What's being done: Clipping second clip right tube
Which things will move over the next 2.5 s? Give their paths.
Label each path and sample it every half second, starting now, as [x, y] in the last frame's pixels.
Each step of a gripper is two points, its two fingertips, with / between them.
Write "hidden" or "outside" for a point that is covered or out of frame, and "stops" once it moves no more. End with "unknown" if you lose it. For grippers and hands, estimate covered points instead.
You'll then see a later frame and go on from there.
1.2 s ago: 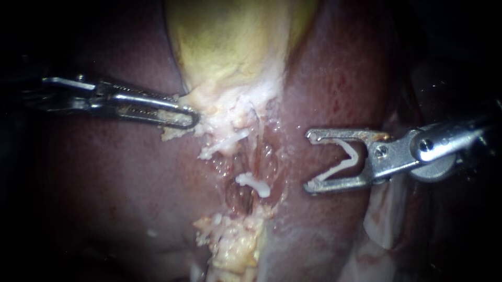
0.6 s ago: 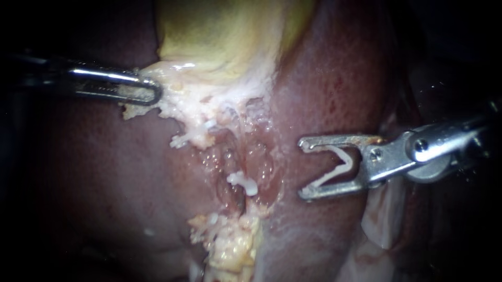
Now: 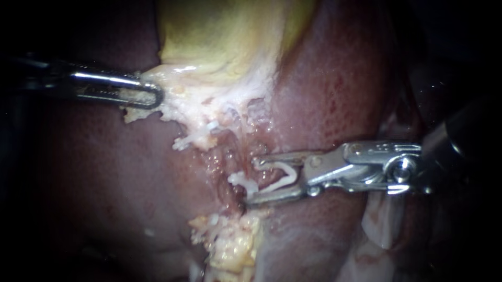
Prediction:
white surgical clip: [276, 177] [255, 172] [251, 171] [251, 171] [251, 174] [251, 178]
right gripper: [253, 161]/[245, 203] [234, 157]/[223, 193] [229, 155]/[220, 191] [228, 156]/[221, 191] [227, 165]/[223, 190] [225, 175]/[224, 188]

